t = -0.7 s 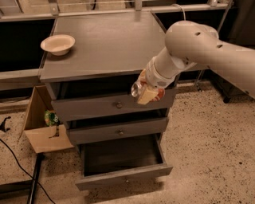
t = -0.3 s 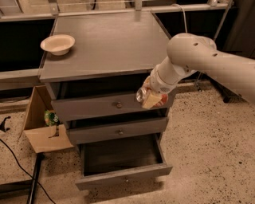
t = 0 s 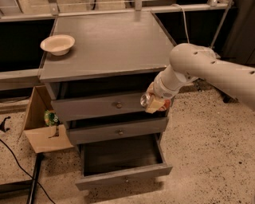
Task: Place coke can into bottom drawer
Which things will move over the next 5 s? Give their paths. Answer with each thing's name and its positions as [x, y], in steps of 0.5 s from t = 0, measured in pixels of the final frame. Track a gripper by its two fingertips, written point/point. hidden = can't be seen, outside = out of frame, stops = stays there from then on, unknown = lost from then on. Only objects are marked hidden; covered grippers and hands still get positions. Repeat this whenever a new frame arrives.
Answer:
red coke can: [155, 102] [157, 111] [157, 115] [157, 116] [157, 118] [158, 121] [159, 126] [158, 129] [156, 133] [154, 135] [153, 137]
robot gripper: [149, 112]/[148, 91] [151, 121]/[150, 101] [152, 124]/[150, 105] [152, 125]/[151, 106] [152, 127]/[151, 109] [153, 130]/[152, 112] [153, 135]/[153, 118] [153, 138]/[152, 121] [151, 142]/[151, 125] [150, 143]/[149, 127] [149, 145]/[148, 129]

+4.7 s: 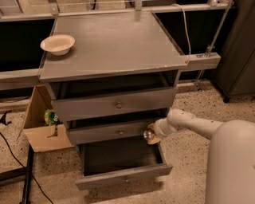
red coke can: [153, 135] [152, 137] [152, 140] [150, 143] [147, 147] [144, 149] [141, 150] [140, 150] [139, 149] stops
robot gripper: [149, 143]/[148, 127] [149, 146]/[148, 130] [148, 148]/[148, 132] [147, 151]/[146, 135] [144, 155]/[143, 140] [141, 157]/[140, 142] [138, 158]/[137, 143] [137, 157]/[136, 143] stops

